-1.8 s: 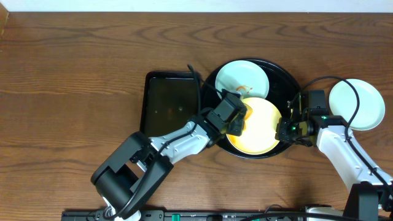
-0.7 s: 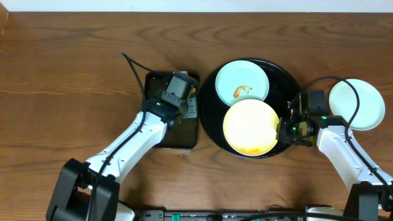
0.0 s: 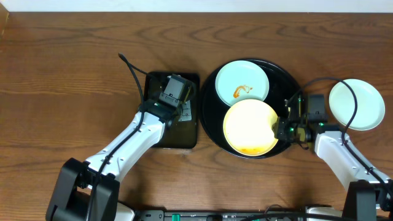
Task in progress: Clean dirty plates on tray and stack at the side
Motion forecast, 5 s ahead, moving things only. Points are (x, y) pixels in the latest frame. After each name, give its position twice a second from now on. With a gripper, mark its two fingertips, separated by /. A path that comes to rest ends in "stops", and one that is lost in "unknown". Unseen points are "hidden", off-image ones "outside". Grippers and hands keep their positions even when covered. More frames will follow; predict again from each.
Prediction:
yellow plate: (251, 127) (252, 127) (253, 127) (259, 132) (268, 124) (273, 111) (276, 96) (280, 82) (303, 83) (331, 88) (359, 93)
robot's right gripper: (273, 127)/(280, 128) (271, 128)/(271, 128) (281, 129)/(281, 129) (288, 135)/(288, 135) (297, 120)/(297, 120) (311, 112)/(311, 112) (308, 92)/(308, 92) (300, 78)/(300, 78) (310, 82)/(310, 82) (362, 98)/(362, 98) outside

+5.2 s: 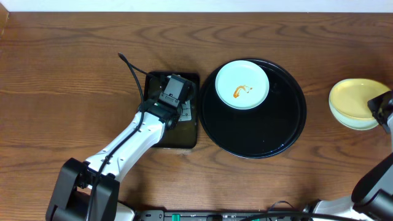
pale green plate: (242, 85) (242, 85) (242, 85) (237, 101) (239, 106) stops
green and yellow sponge: (179, 101) (179, 101) (179, 101) (179, 101) (183, 99) (203, 85) (231, 80) (249, 107) (249, 111) (237, 108) (240, 111)
robot's left gripper: (175, 107)/(178, 107) (175, 107)/(178, 107) (175, 107)/(178, 107) (175, 107)/(178, 107) (177, 105)/(178, 105) (203, 88)/(204, 88) (230, 73)/(231, 73) (247, 108)/(248, 108) (250, 113)/(251, 114) (226, 106)/(227, 106) (237, 108)/(239, 109)
robot's right gripper: (387, 115)/(387, 115) (340, 88)/(346, 94) (268, 90)/(276, 92) (262, 102)/(262, 102) (264, 109)/(264, 109) stops

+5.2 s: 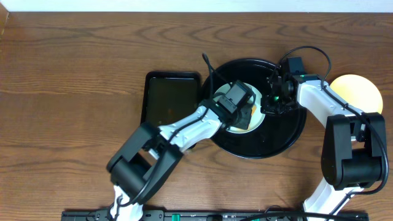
pale green plate: (238, 107) (238, 107) (238, 108) (237, 109) (236, 110) (240, 106) (254, 93) (253, 88) (252, 83) (263, 70) (274, 80)
green and yellow sponge: (246, 115) (231, 105) (217, 99) (205, 98) (185, 100) (180, 103) stops
robot's left gripper: (242, 115)/(243, 116) (226, 107)/(228, 107) (214, 99)/(216, 99) (207, 92)/(208, 92) (178, 100)/(179, 100) (176, 103)/(177, 103) stops
robot's right gripper: (263, 111)/(263, 111) (263, 112)/(263, 112) (263, 112)/(263, 112) (262, 113)/(262, 113) (259, 110)/(264, 111) (261, 107)/(261, 107) (288, 86)/(288, 86) (283, 83)/(283, 83) (276, 73)/(276, 73) (283, 69)/(283, 69) (292, 74)/(292, 74)

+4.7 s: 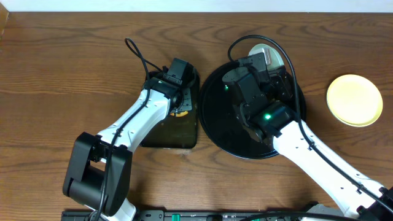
pale green plate: (263, 69) (281, 88) (340, 87) (359, 106) (354, 101) stops
green and yellow sponge: (180, 103) (179, 104) (178, 104) (177, 104) (176, 104) (174, 102) (172, 105) (171, 107) (172, 103) stops
robot's left gripper: (176, 103)/(177, 103) (176, 104)/(177, 104) (174, 105)/(175, 104) (174, 105)/(175, 105) (172, 103)/(173, 103) (173, 106)/(175, 106) (167, 110)/(169, 110) (162, 109)/(175, 109) (166, 97)/(180, 97) (167, 100)/(177, 100) (162, 104)/(176, 104)
robot's right gripper: (283, 68)/(283, 68) (308, 78)/(308, 78) (379, 95)/(379, 95) (388, 107)/(392, 112) (335, 102)/(341, 108) (311, 98)/(318, 102) (309, 99)/(317, 102) stops

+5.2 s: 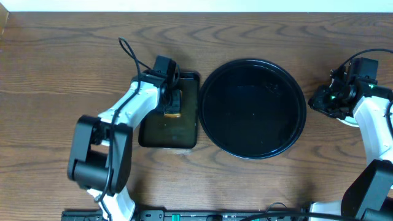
robot's left gripper: (163, 109)/(176, 109) (166, 113)/(178, 113) (155, 99)/(178, 98) (127, 119)/(152, 116) (122, 127)/(148, 123) (116, 129)/(143, 125) stops
robot's right gripper: (310, 102)/(317, 106) (310, 102)/(317, 106) (304, 99)/(312, 101) (285, 110)/(314, 114) (295, 122)/(328, 125) (299, 127)/(335, 130) (298, 133)/(333, 136) (300, 126)/(338, 127) (296, 120)/(333, 120) (290, 125)/(324, 126) (290, 125)/(324, 126)

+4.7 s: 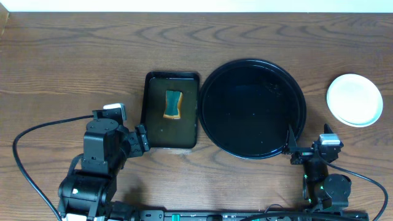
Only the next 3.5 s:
robot's left gripper: (117, 129)/(144, 126) (117, 129)/(144, 126) (114, 136)/(141, 131) (111, 133)/(136, 128) (108, 125)/(134, 122) (111, 127)/(137, 125) stops

